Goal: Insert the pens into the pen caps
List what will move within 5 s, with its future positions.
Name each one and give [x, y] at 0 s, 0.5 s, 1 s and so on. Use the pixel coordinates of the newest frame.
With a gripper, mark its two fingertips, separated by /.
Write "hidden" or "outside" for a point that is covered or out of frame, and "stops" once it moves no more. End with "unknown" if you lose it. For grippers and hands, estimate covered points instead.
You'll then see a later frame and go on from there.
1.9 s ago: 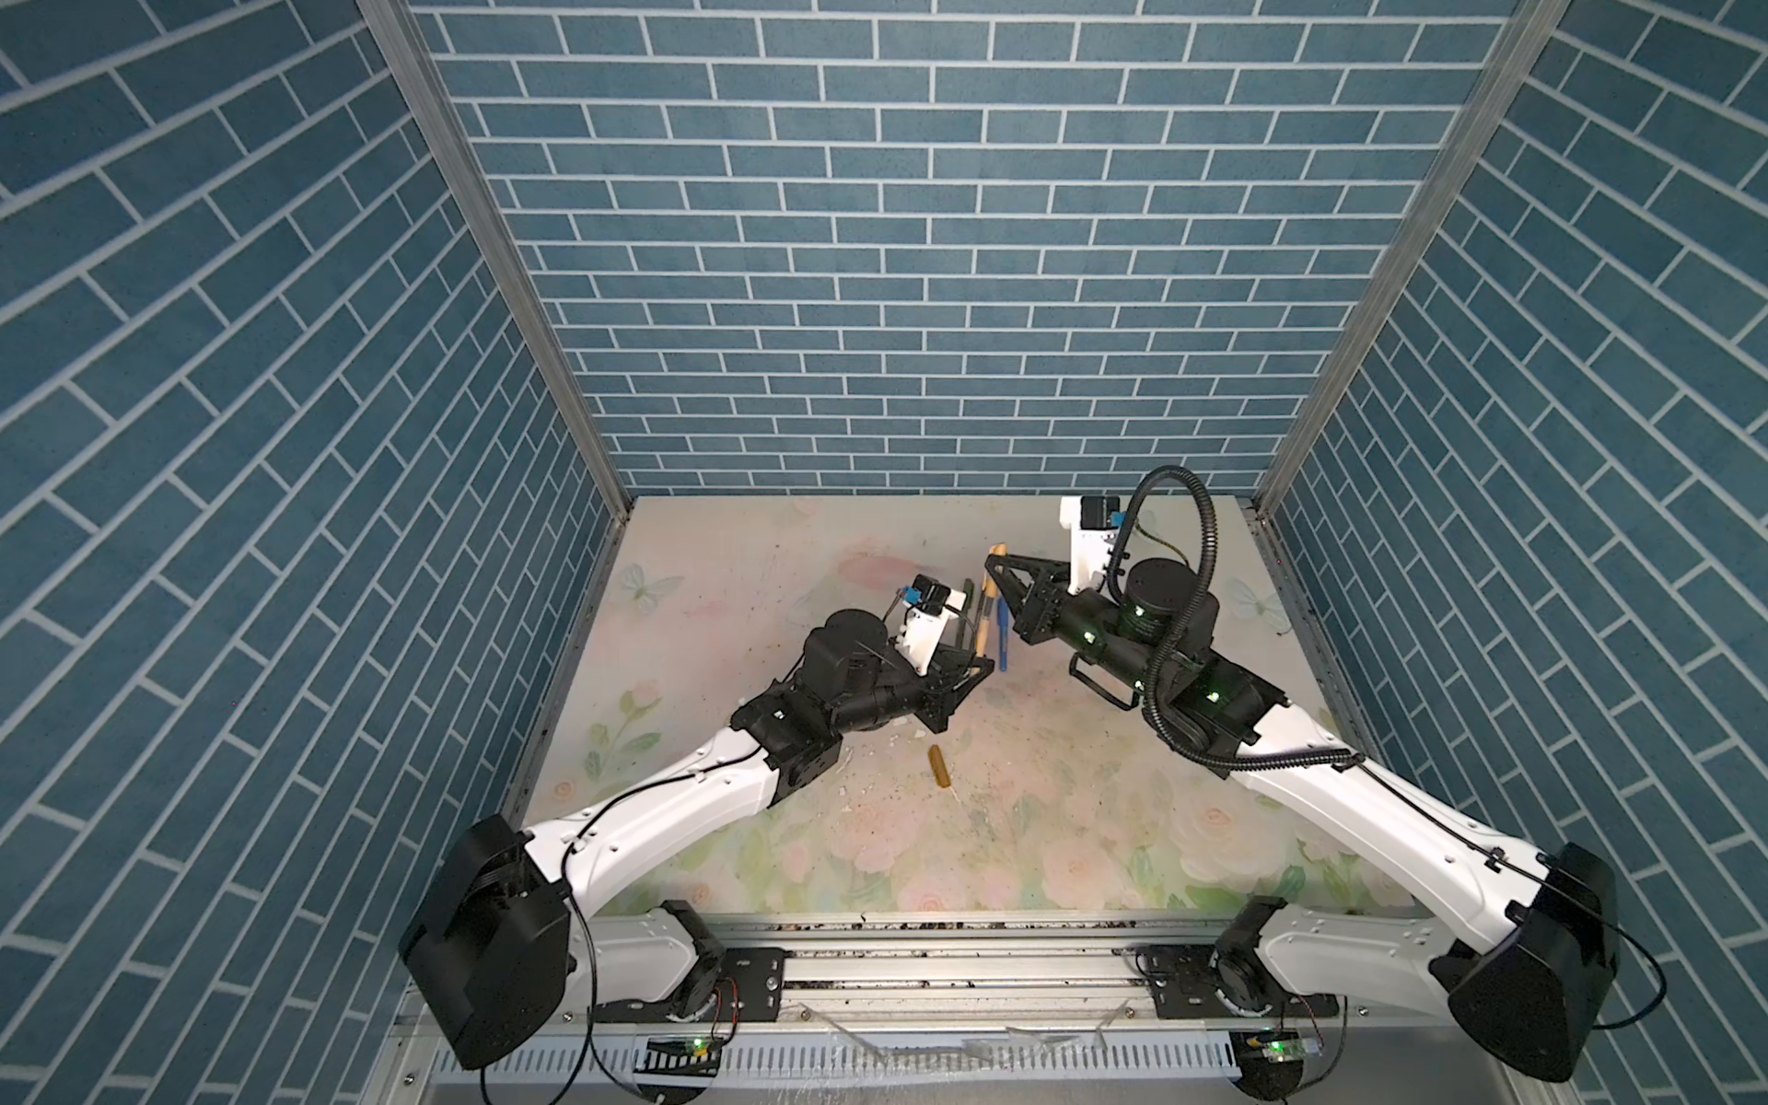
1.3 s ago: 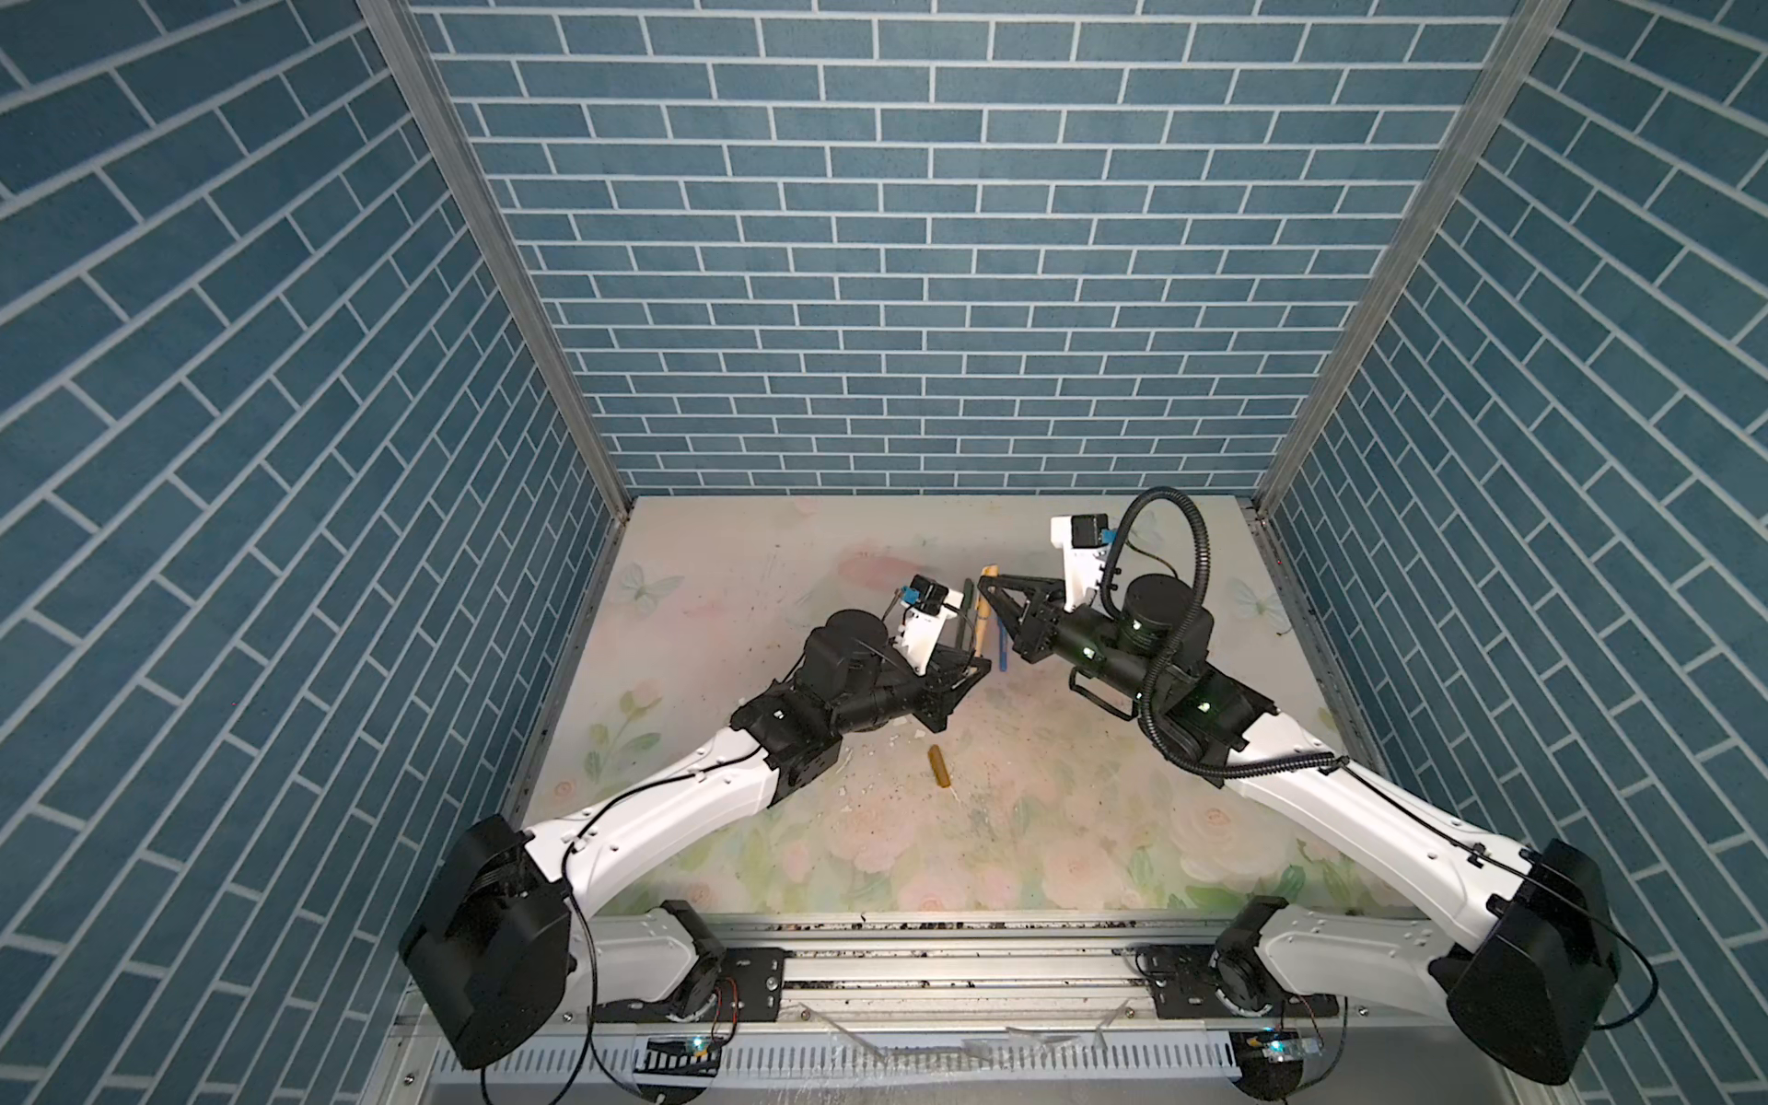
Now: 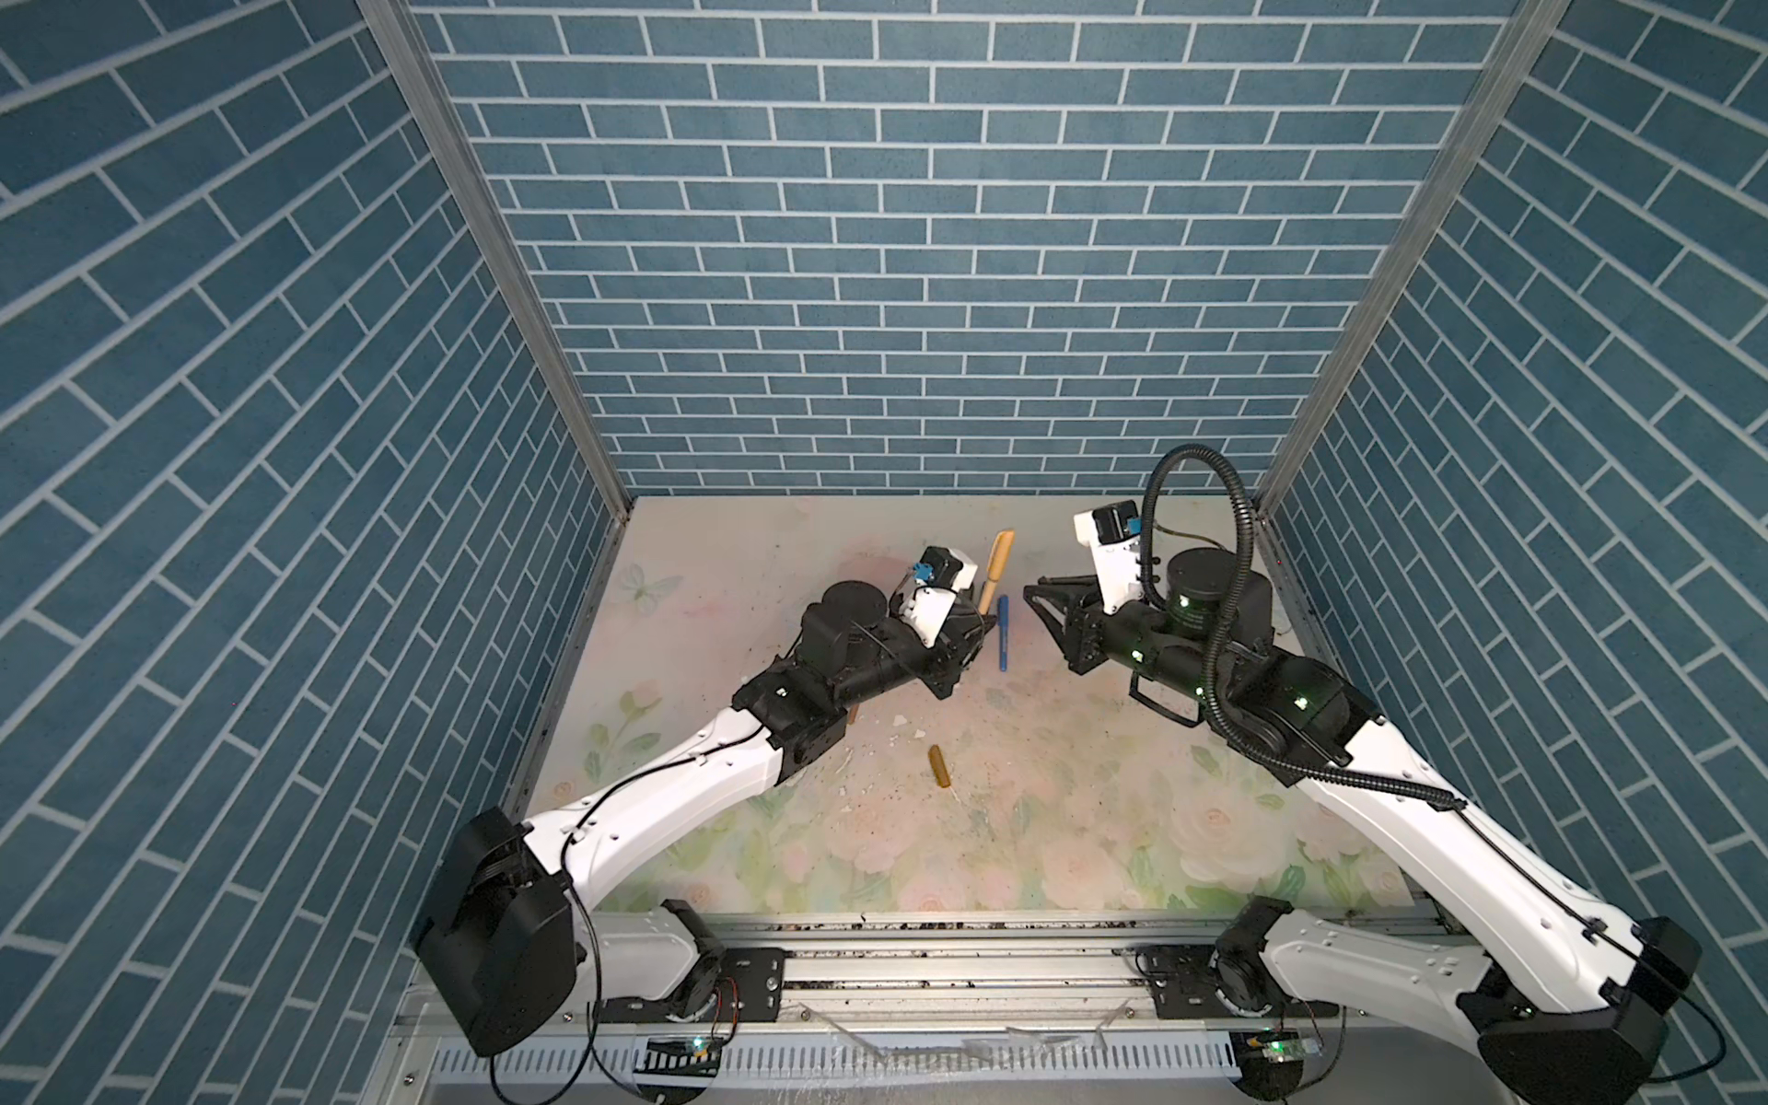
robot's right gripper: [1026, 591]/[1038, 585] [1002, 562]/[1019, 551] [1008, 547]/[1028, 536] [1008, 551]/[1016, 546] [1001, 560]/[1007, 557] [996, 563]/[1001, 560] [1000, 558]/[1005, 555] [998, 555]/[1002, 552] [1010, 559]/[1015, 556] [1018, 593]/[1044, 578] [998, 602]/[1018, 591]

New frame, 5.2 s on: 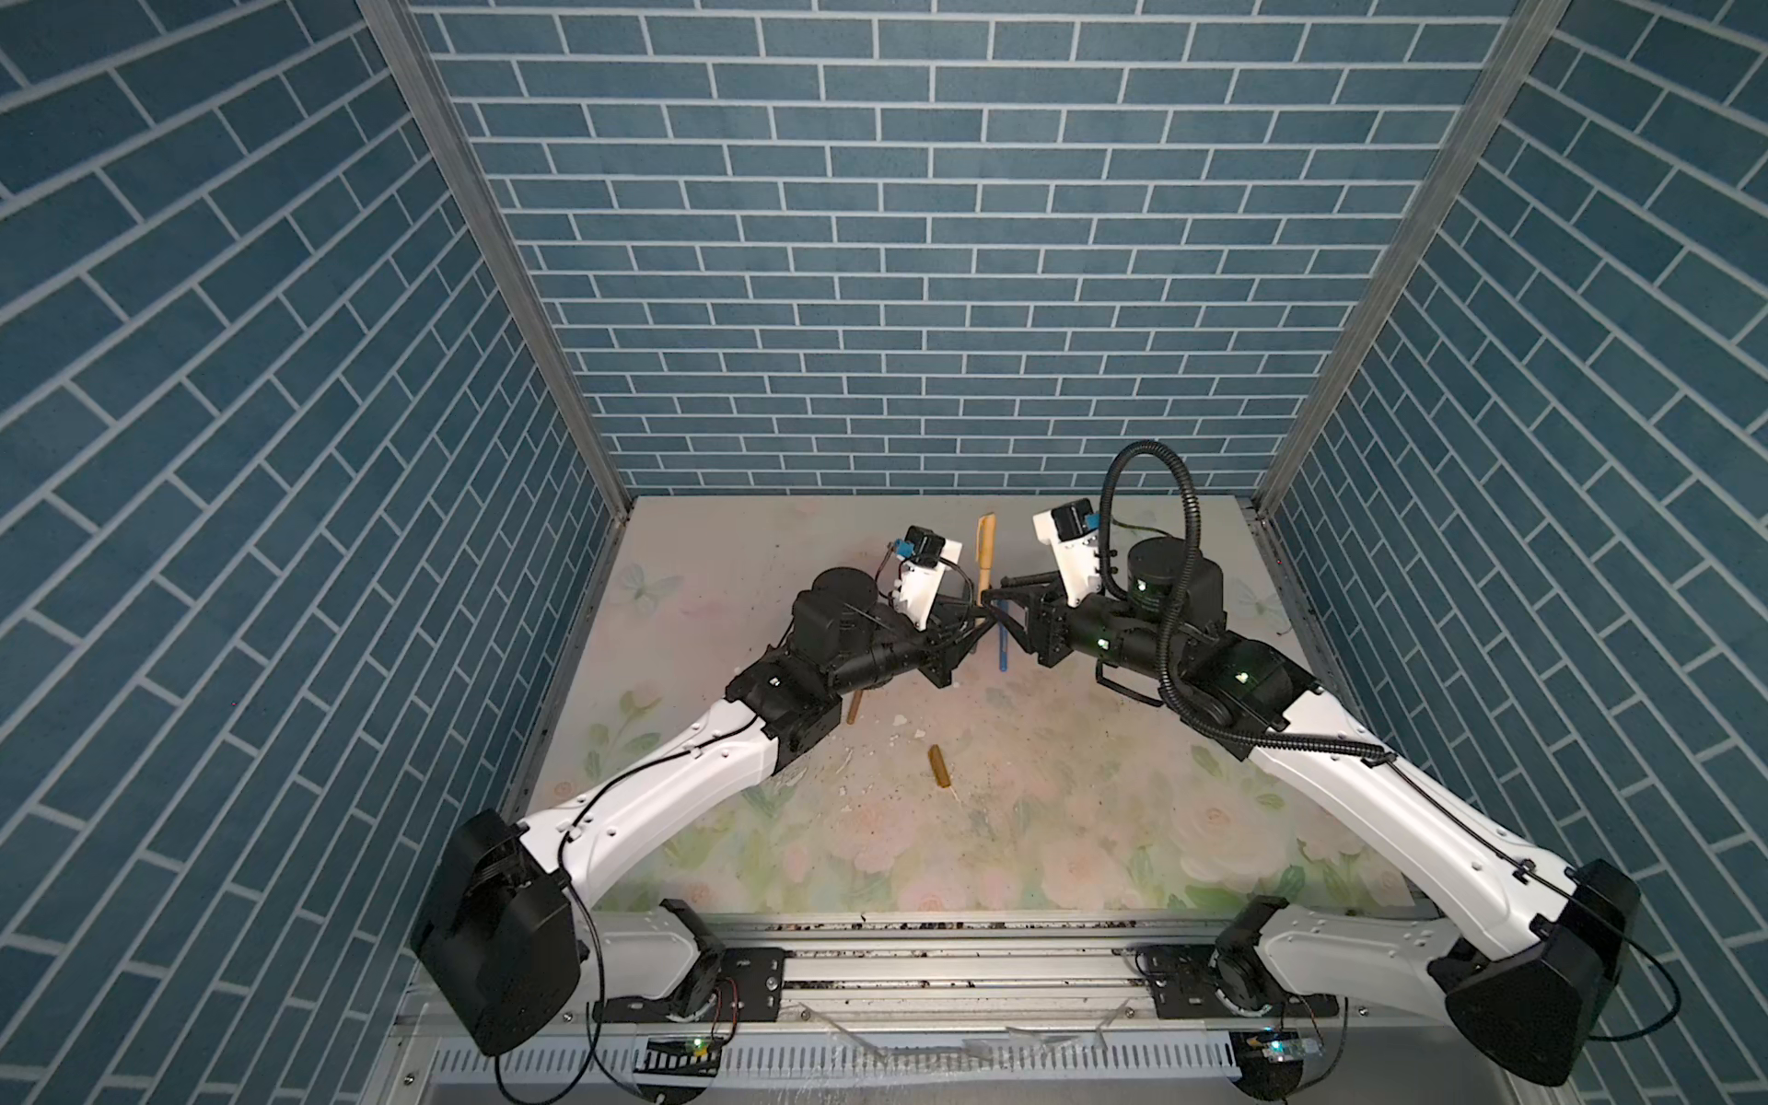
tan pen: [984, 580] [981, 577] [1005, 544] [1035, 604] [1025, 641] [1014, 639] stops
tan pen cap: [986, 539] [984, 536] [1012, 493] [1037, 564] [1028, 608] [1016, 612] stops
robot's left gripper: [994, 611]/[998, 615] [990, 608]/[998, 614] [903, 569]/[968, 596] [822, 562]/[888, 560] [818, 577]/[880, 570] [819, 575]/[876, 565] [826, 587]/[875, 582] [838, 654]/[868, 660] [843, 701]/[861, 708] stops
robot's right gripper: [984, 596]/[1001, 586] [975, 580]/[979, 578] [1010, 509]/[1014, 507] [1029, 606]/[1034, 607] [1020, 637]/[1026, 639] [1021, 636]/[1032, 640] [1021, 631]/[1033, 633] [1037, 675]/[1048, 676] stops

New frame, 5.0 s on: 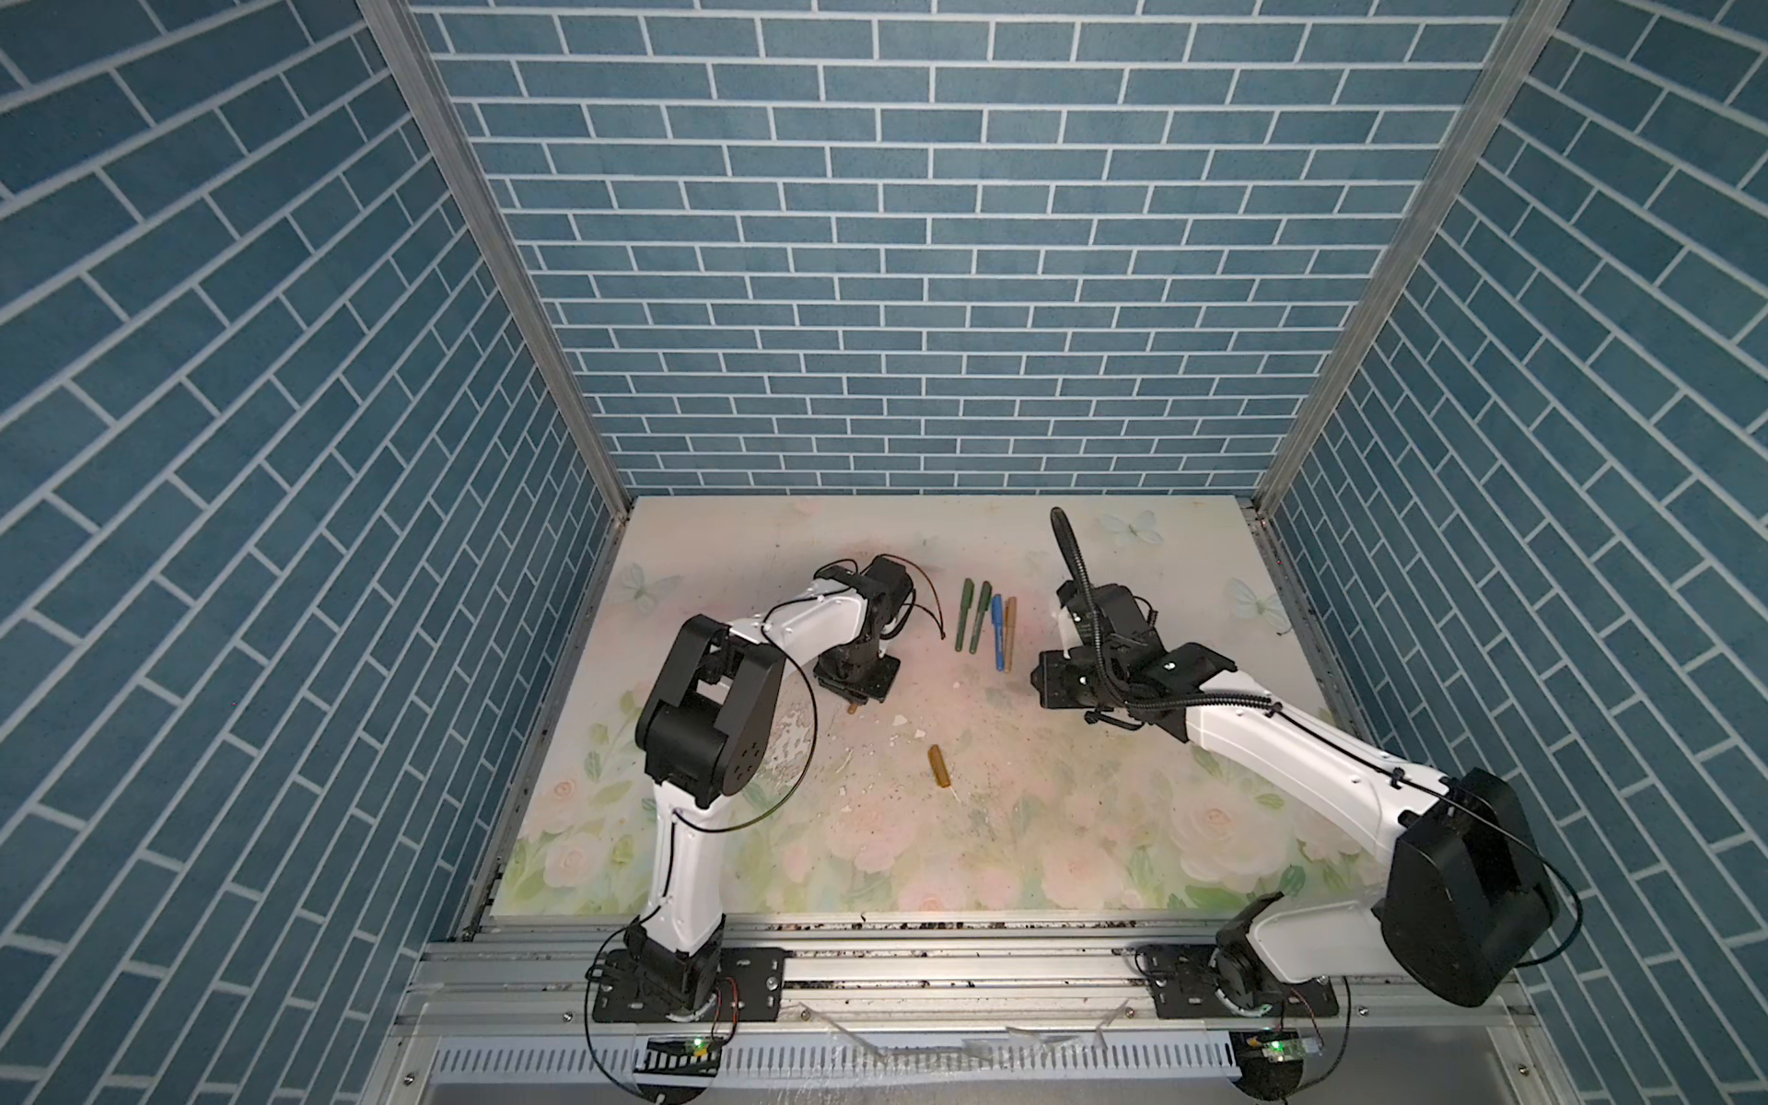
brown pen: [859, 680] [931, 624] [970, 627] [972, 627] [972, 627] [972, 629] [914, 601] [875, 578] stops
robot's left gripper: [856, 700]/[862, 702] [925, 655]/[930, 656] [961, 653]/[965, 655] [964, 652]/[968, 654] [959, 650]/[975, 658] [967, 653]/[970, 655] [917, 623]/[923, 625] [873, 596]/[880, 598] stops
robot's right gripper: [1032, 678]/[1041, 678] [995, 654]/[1018, 654] [967, 612]/[986, 613] [963, 610]/[973, 611] [964, 613]/[967, 613] [960, 614]/[963, 614] [987, 627]/[992, 628] [940, 752]/[955, 749] [936, 761]/[950, 755] stops

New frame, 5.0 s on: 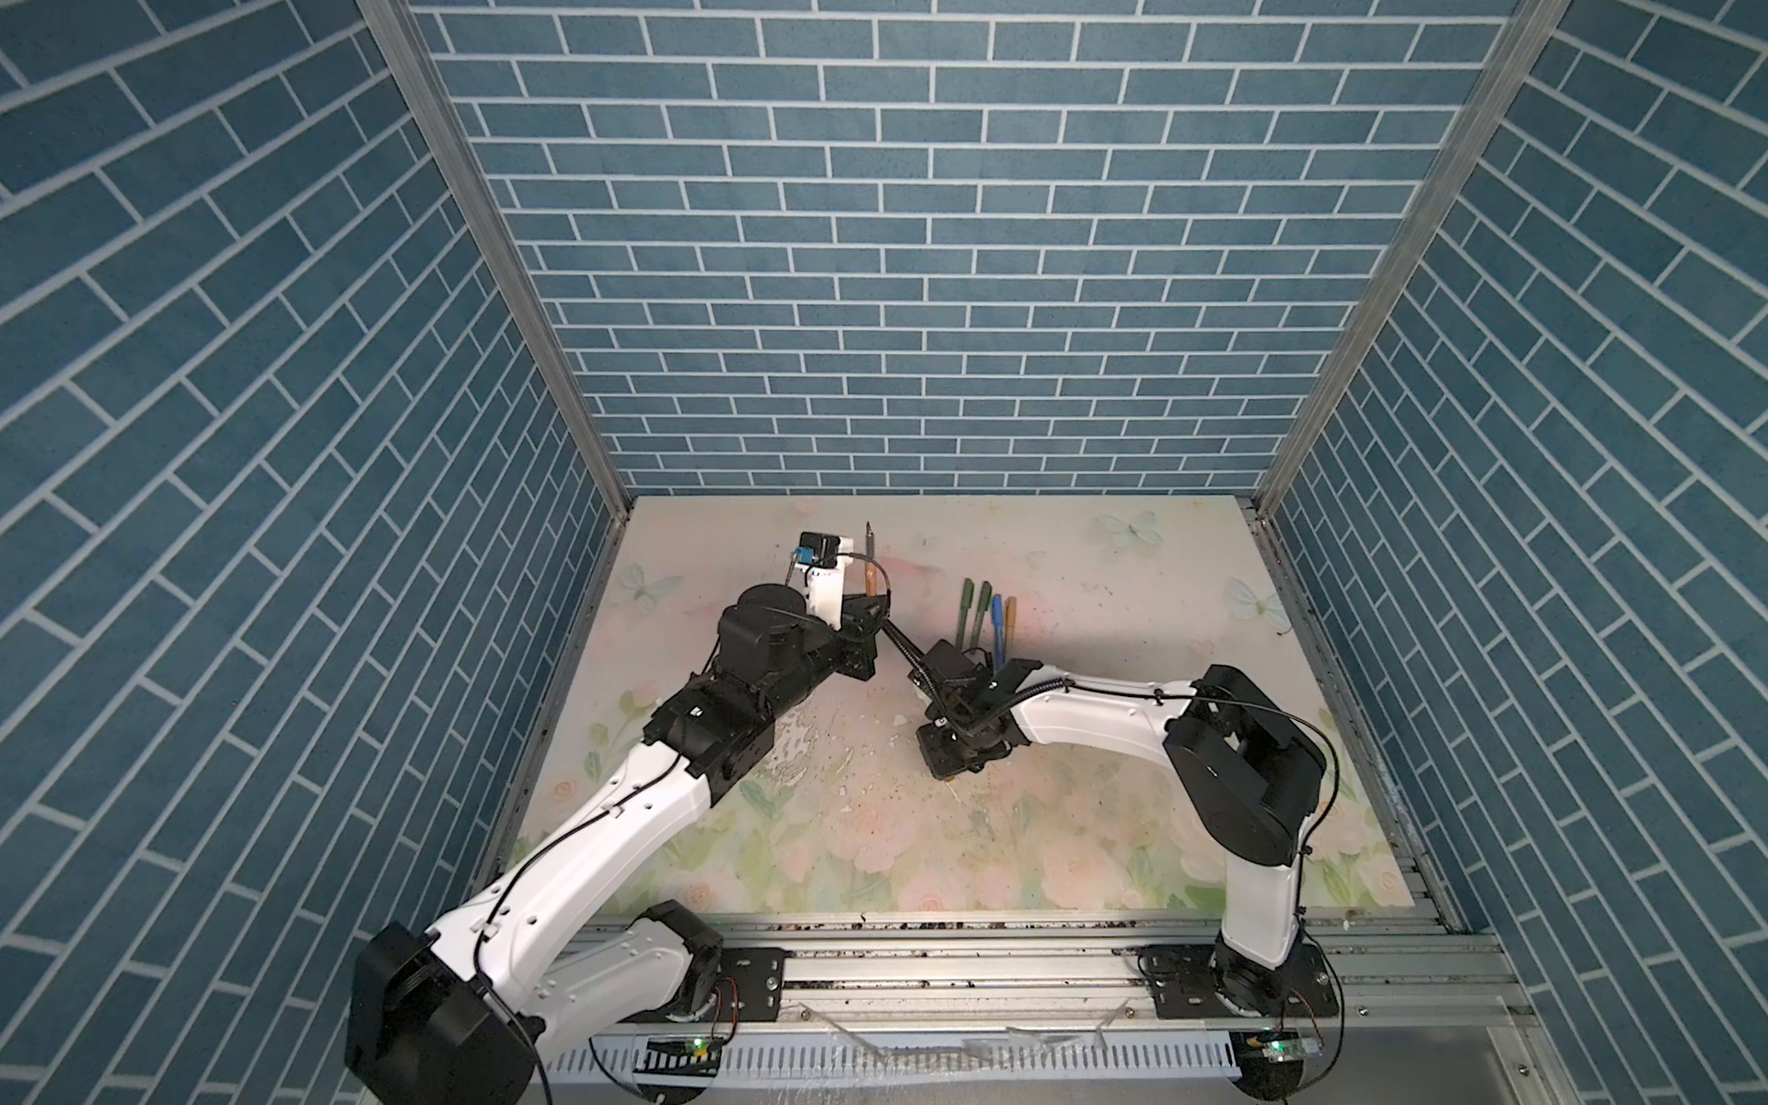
brown pen: [867, 572] [870, 572] [930, 605] [968, 635] [978, 648] stops
brown pen cap: hidden hidden [1019, 616] [1023, 590] [1018, 575] [1012, 575] [1010, 576] [1006, 578] [1000, 582] [994, 585] [982, 596]
robot's left gripper: [880, 599]/[887, 601] [883, 597]/[889, 599] [939, 630]/[945, 633] [980, 672]/[985, 676] [984, 676]/[989, 681] [985, 677]/[990, 682] [985, 677]/[990, 681] [983, 675]/[988, 679] [979, 671]/[984, 676] [971, 674]/[976, 678] [965, 678]/[970, 682]
robot's right gripper: [933, 763]/[941, 760] [951, 739]/[958, 737] [1000, 641]/[1007, 639] [1022, 582]/[1030, 580] [1009, 573]/[1016, 571] [1009, 570]/[1016, 568] [1007, 571]/[1014, 569] [1004, 575]/[1010, 573] [996, 583]/[1002, 582] [986, 587]/[992, 586] [979, 592]/[985, 591]

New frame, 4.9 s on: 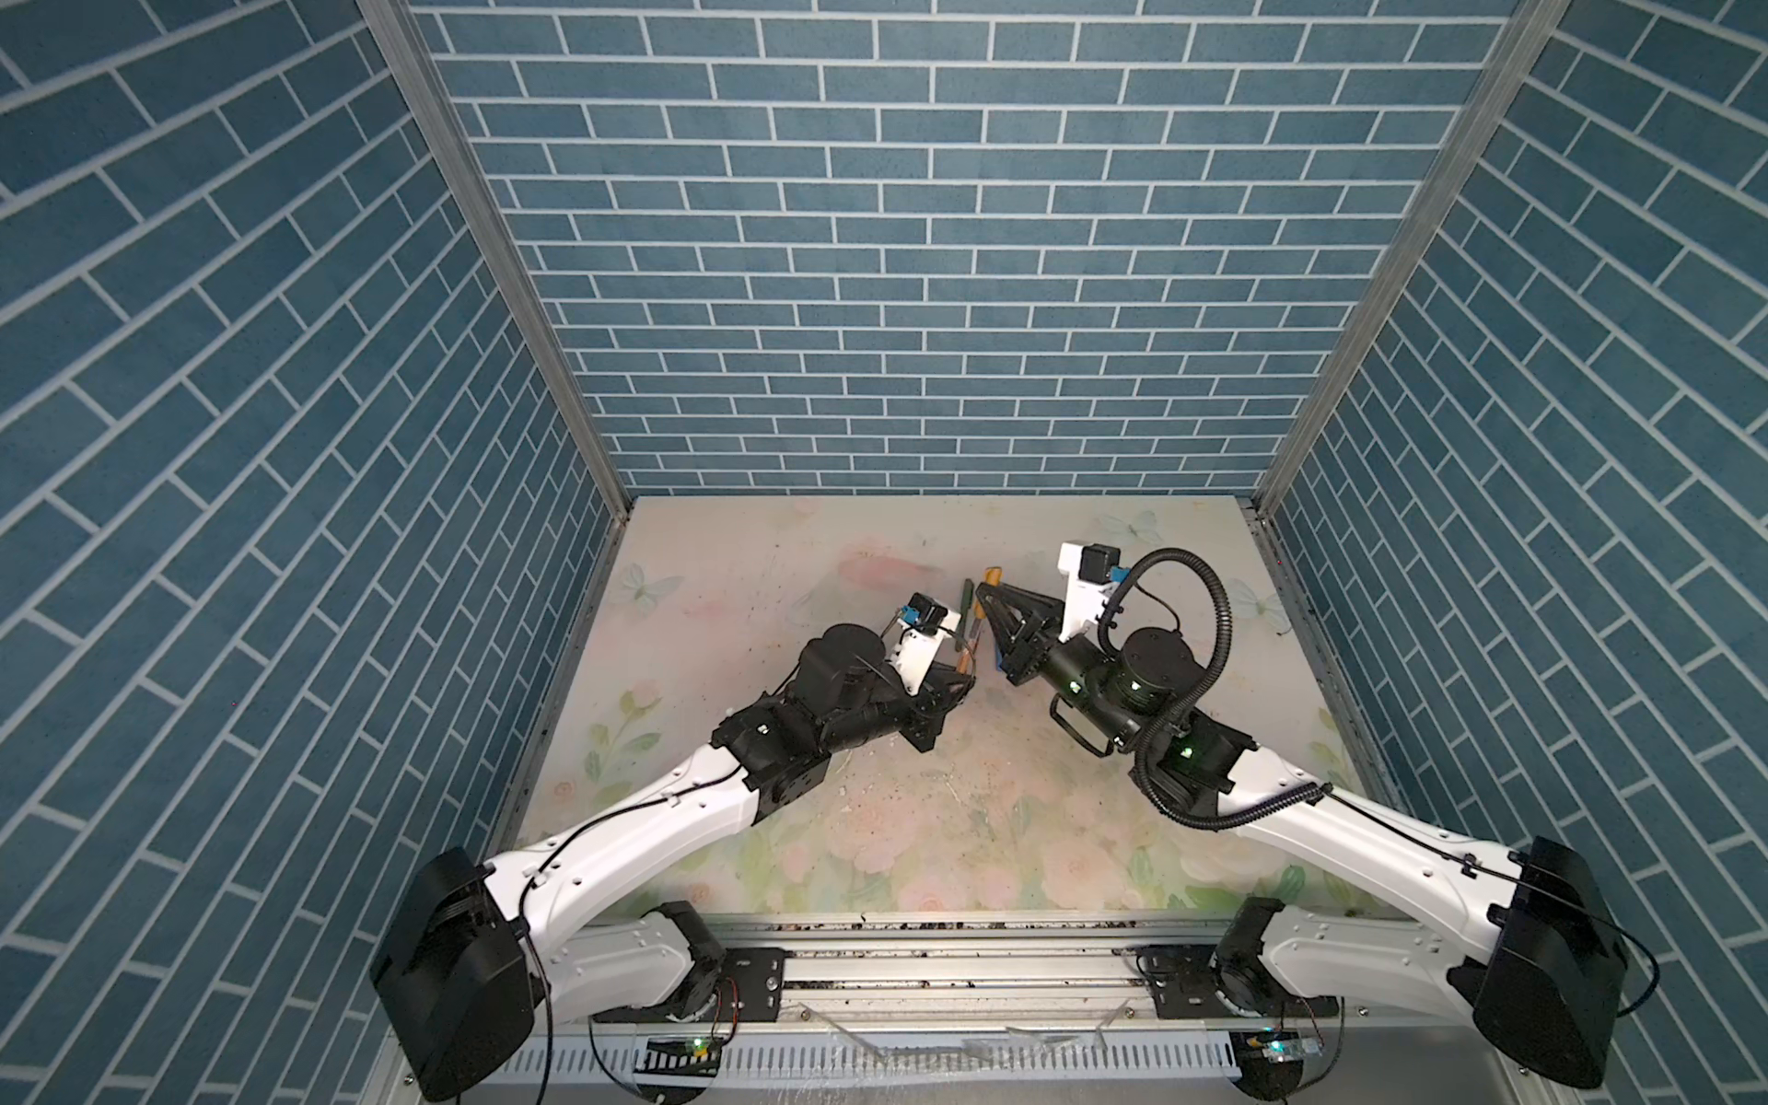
brown pen: [970, 649] [959, 651] [956, 641] [957, 626] [959, 631] [961, 631] [963, 610] [970, 598] stops
brown pen cap: [989, 588] [971, 608] [966, 600] [965, 588] [968, 594] [970, 594] [975, 570] [984, 559] [980, 562] [969, 560] [967, 552]
robot's left gripper: [967, 675]/[972, 679] [961, 671]/[967, 675] [956, 661]/[961, 664] [964, 652]/[969, 657] [969, 658]/[974, 662] [963, 655]/[968, 659] [964, 626]/[969, 630] [972, 606]/[977, 611] [973, 614]/[979, 618] stops
robot's right gripper: [980, 589]/[986, 588] [964, 606]/[969, 604] [954, 628]/[966, 623] [975, 603]/[993, 593] [970, 571]/[987, 565] [964, 575]/[968, 573] [967, 552]/[971, 549] [975, 543]/[980, 541] [972, 593]/[992, 583] [980, 603]/[1001, 591] [956, 592]/[960, 590]

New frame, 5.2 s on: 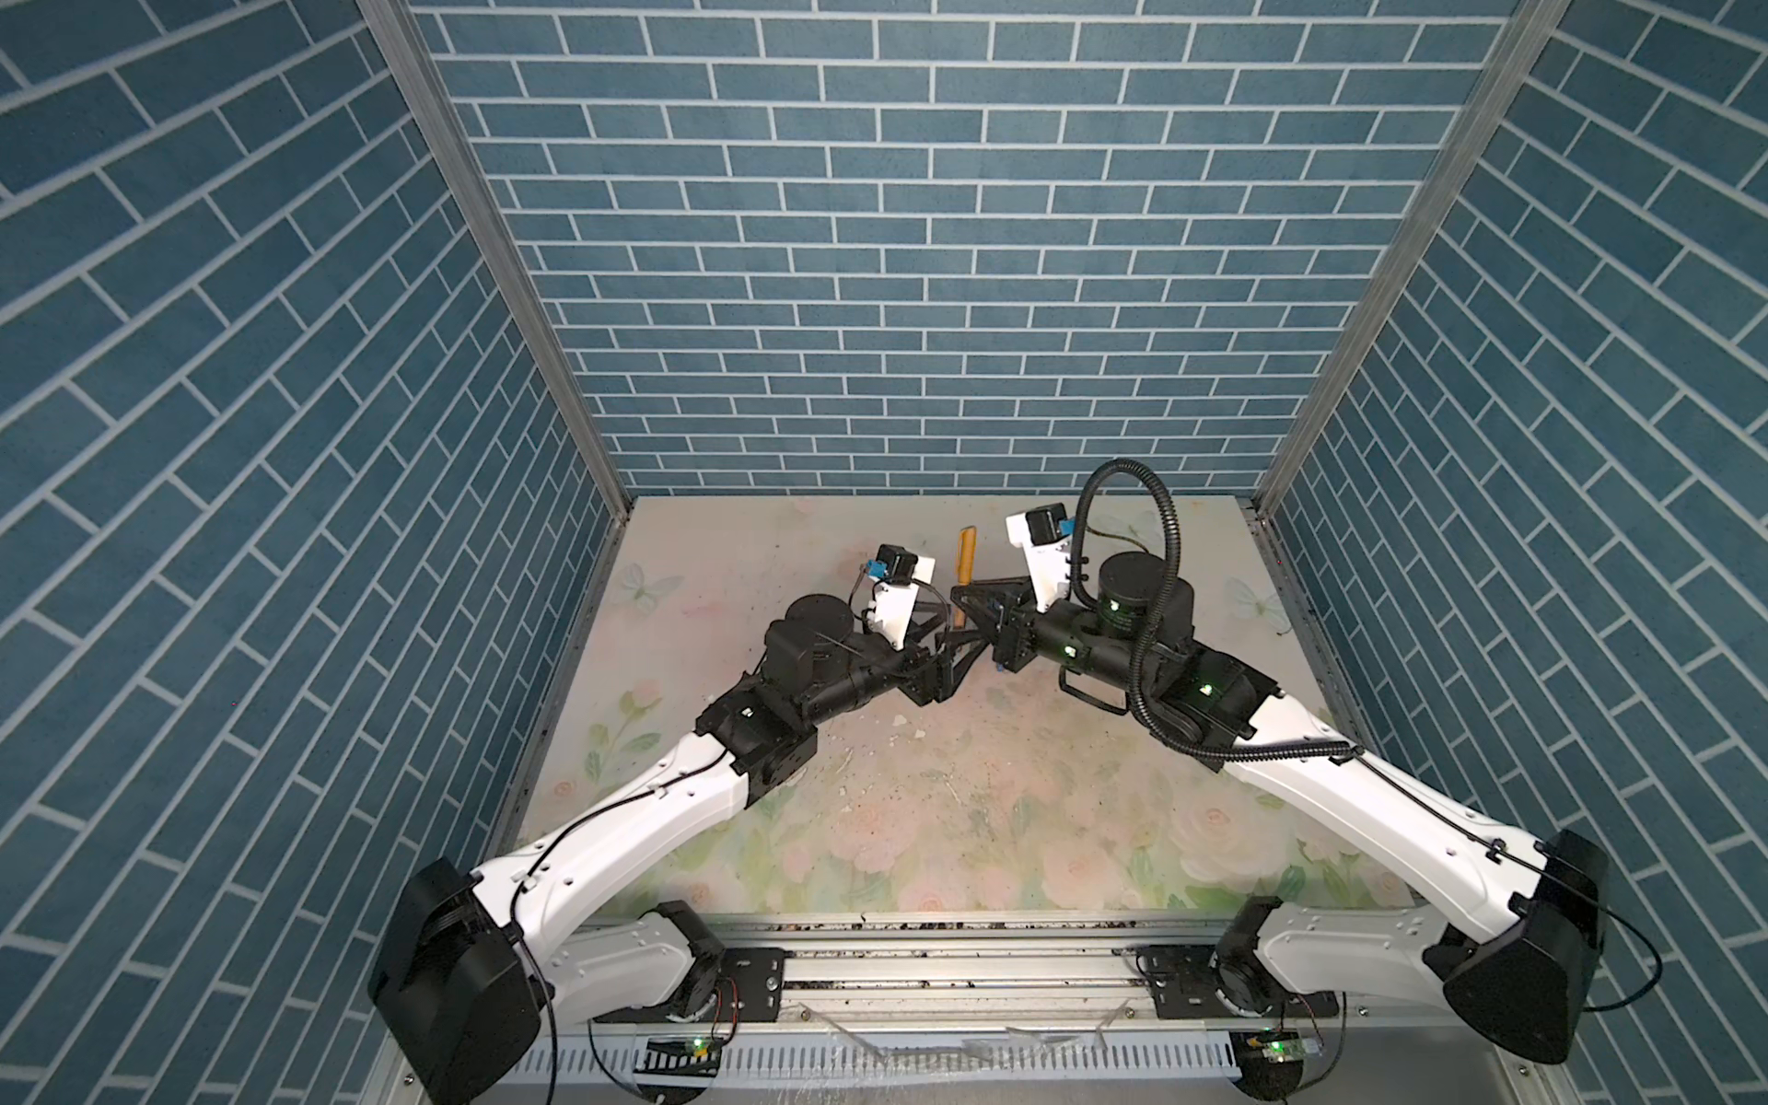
brown pen: [964, 591] [1042, 575] [1036, 644] stops
brown pen cap: [967, 550] [1050, 528] [1039, 611] stops
robot's left gripper: [952, 610]/[989, 635] [832, 589]/[905, 596] [803, 598]/[877, 596] [809, 601]/[883, 599] [813, 602]/[887, 601] [801, 591]/[879, 594] [740, 642]/[822, 643] [709, 667]/[787, 674] [686, 673]/[756, 675] [697, 641]/[763, 644] [700, 642]/[766, 646]
robot's right gripper: [957, 589]/[961, 587] [1037, 563]/[1042, 564] [1032, 637]/[1036, 638] [1022, 639]/[1034, 643] [1022, 634]/[1036, 638] [1056, 635]/[1076, 640] [1077, 664]/[1139, 669] [1073, 672]/[1133, 675] [1078, 681]/[1140, 673] [1077, 682]/[1139, 666] [1117, 703]/[1182, 684]

